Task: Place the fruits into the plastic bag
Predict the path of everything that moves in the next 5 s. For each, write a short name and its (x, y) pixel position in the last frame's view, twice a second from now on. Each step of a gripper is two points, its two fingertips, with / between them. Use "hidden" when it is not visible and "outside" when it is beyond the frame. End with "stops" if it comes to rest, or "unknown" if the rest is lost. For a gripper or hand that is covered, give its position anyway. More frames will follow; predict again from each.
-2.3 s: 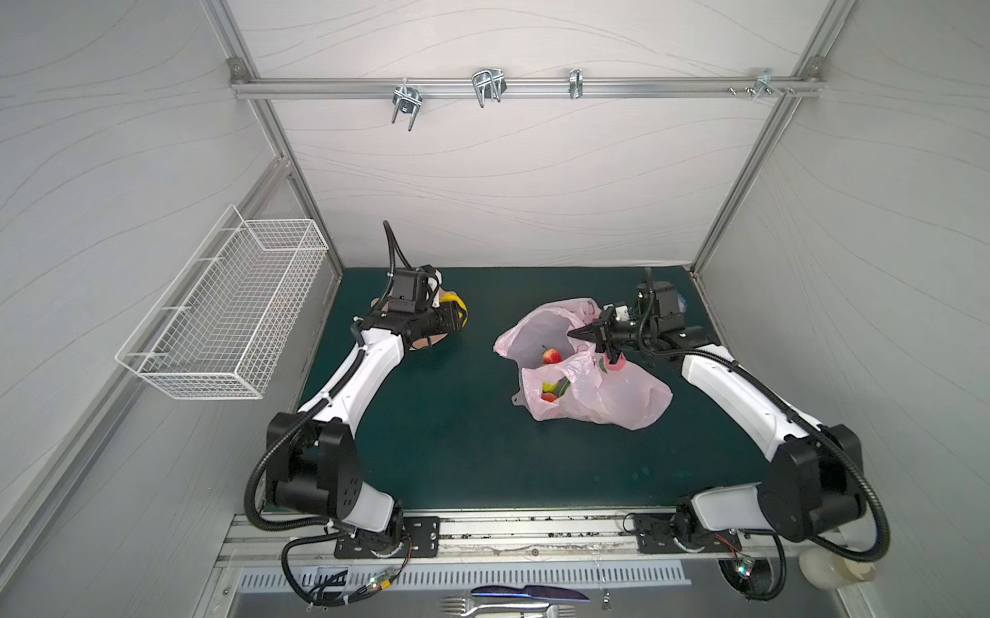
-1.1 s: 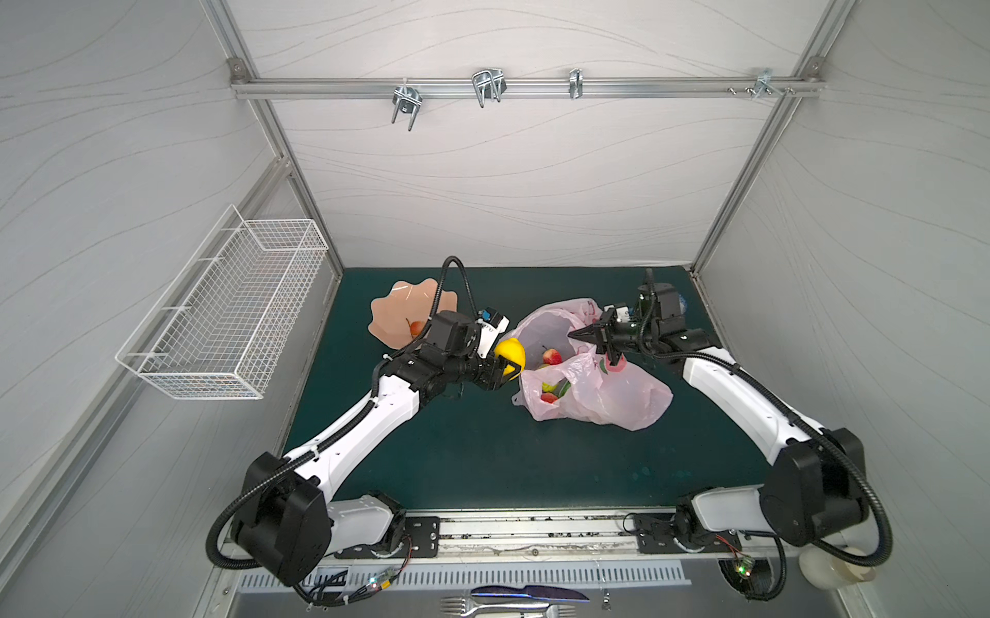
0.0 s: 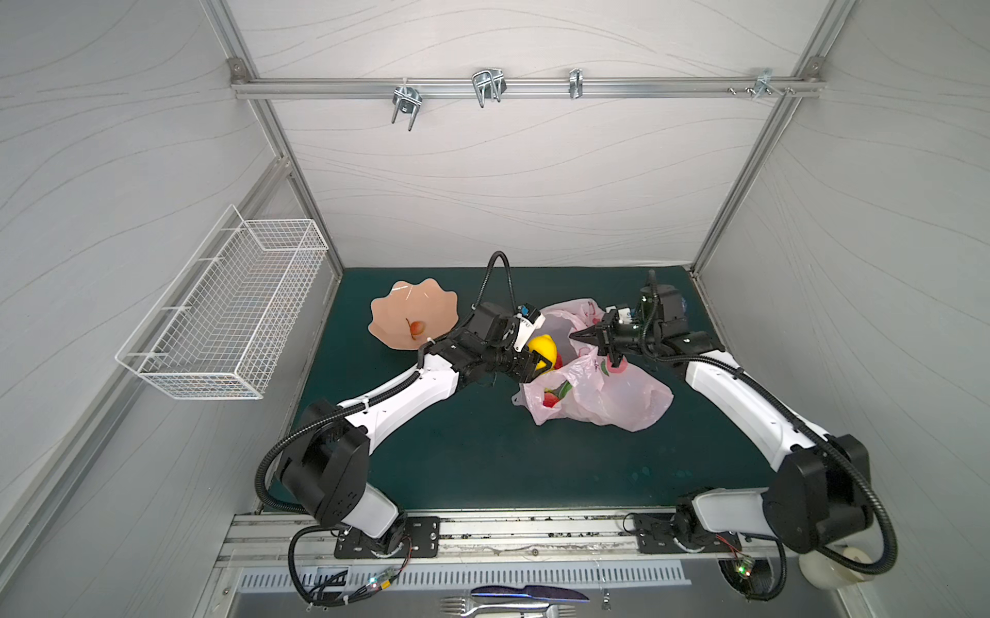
yellow lemon: (541, 351) (547, 369) (555, 364) (566, 355) hidden (556, 389) (553, 389) stops
red strawberry: (551, 400) (554, 401) (554, 400) (550, 399) (544, 401) (525, 405) (524, 409) (522, 411) stops
green pear: (549, 386) hidden hidden (537, 377) (530, 378) (530, 375) (532, 374) hidden hidden hidden (541, 368)
robot's left gripper: (535, 353)/(550, 365) (540, 376)/(555, 388) (550, 372)/(564, 384) (568, 360)/(582, 371) (571, 363)/(592, 376) (567, 357)/(592, 372) (554, 345)/(582, 358) (534, 357)/(564, 369) (518, 362)/(549, 371) (505, 398)/(537, 398) (511, 416)/(538, 413)

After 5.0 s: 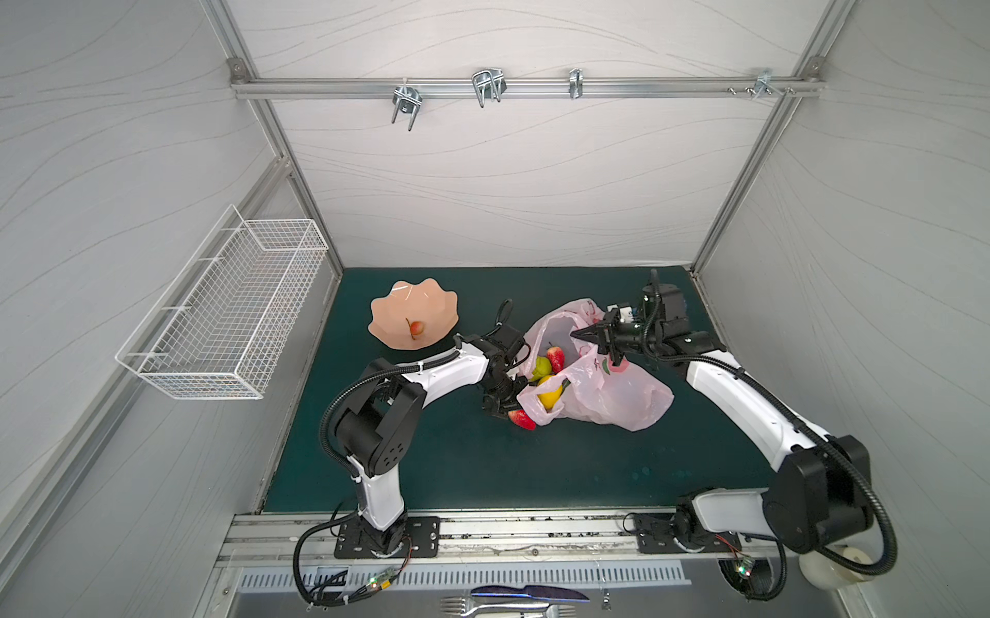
red strawberry: (523, 419) (524, 419) (512, 402) (534, 377) (568, 360) hidden hidden hidden hidden hidden hidden
robot's left gripper: (511, 416)/(538, 413) (518, 416)/(532, 414) (504, 397)/(517, 393) (526, 360)/(537, 354) (569, 362)/(579, 357) (572, 370)/(594, 356) (542, 355)/(568, 340) (498, 344)/(527, 332) (412, 335)/(442, 324) (404, 328)/(429, 320) (407, 334)/(427, 328)

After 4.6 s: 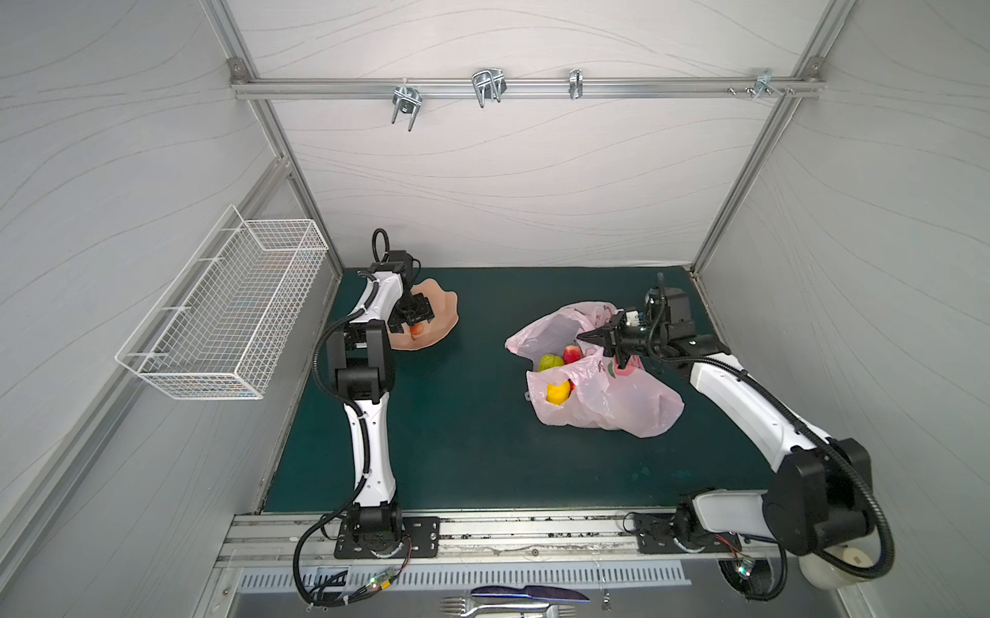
small orange fruit: (416, 328) (415, 331) (415, 331) hidden hidden (520, 357) (548, 351) hidden hidden hidden hidden
robot's left gripper: (404, 330)/(428, 322) (407, 334)/(426, 328) (411, 332)/(423, 329) (409, 317)/(421, 313) (455, 341)/(467, 340) (503, 351)/(513, 353) (543, 357)/(553, 360) (581, 344)/(591, 345) (572, 347)/(597, 345) (548, 339)/(577, 337) (510, 347)/(541, 355)

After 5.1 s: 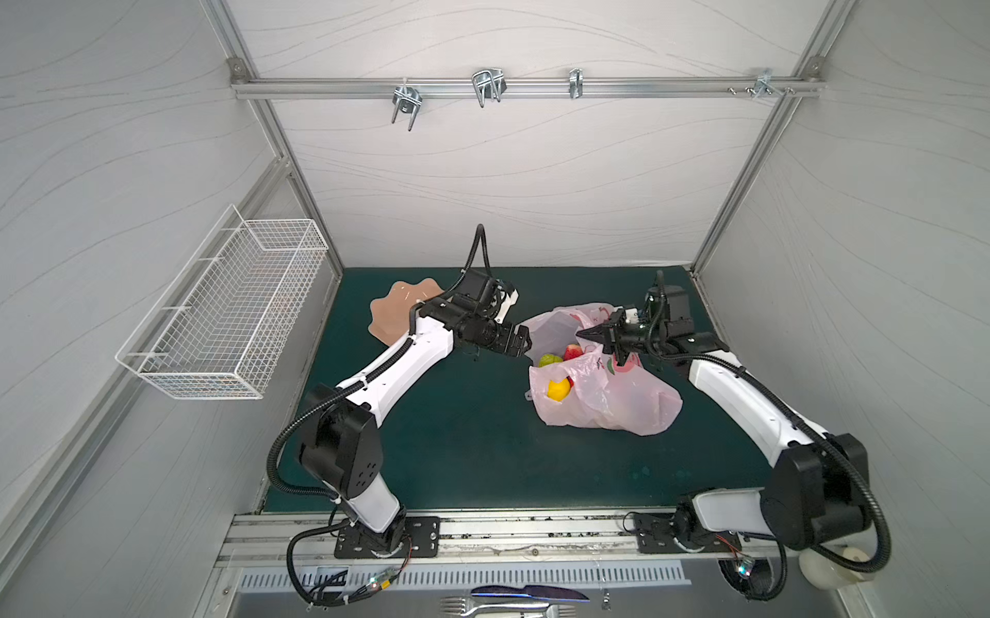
pink plastic bag: (596, 371) (597, 372) (599, 371) (599, 371) (599, 371) (600, 375) (596, 371) (543, 301) (527, 286) (539, 318) (540, 334)
yellow lemon: (560, 388) (560, 388) (562, 389) (561, 393) (560, 395) (559, 399) (557, 387) (518, 321) (520, 303) (557, 333) hidden
green pear: (549, 365) (549, 365) (549, 366) (552, 366) hidden hidden hidden (486, 301) (502, 316) (581, 367) (521, 373)
robot's left gripper: (500, 337)/(531, 347) (505, 333)/(530, 346) (525, 331)/(525, 331) (531, 329)/(531, 329) (530, 328)/(530, 328) (530, 329)/(530, 329) (517, 322)/(517, 322) (481, 226)/(481, 226) (461, 219)/(461, 219) (458, 251)/(458, 251) (444, 252)/(460, 242)
robot's right gripper: (579, 334)/(579, 334) (579, 336)/(579, 336) (606, 306)/(613, 329) (558, 305)/(581, 292) (537, 390)/(555, 363) (542, 402)/(556, 375) (548, 382)/(548, 382) (580, 278)/(580, 278) (618, 274)/(619, 274) (620, 282)/(620, 282) (616, 283)/(627, 284)

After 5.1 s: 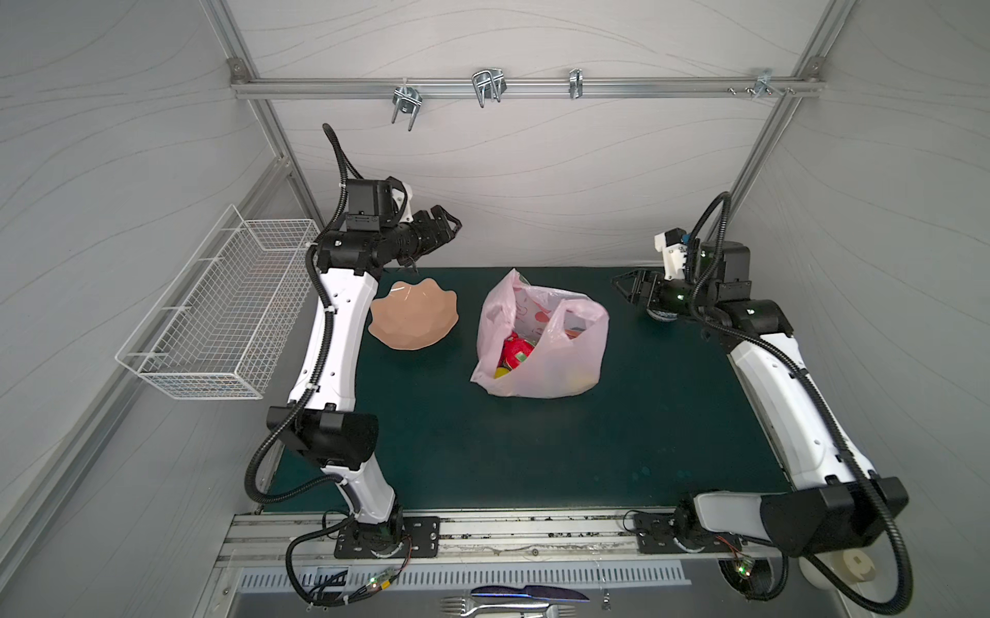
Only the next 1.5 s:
robot's left gripper: (431, 243)/(460, 227) (403, 248)/(438, 231) (386, 324)/(420, 312) (384, 352)/(419, 348)
robot's right gripper: (612, 280)/(633, 283) (644, 269)/(675, 277) (686, 298)/(719, 317) (658, 337)/(693, 348)

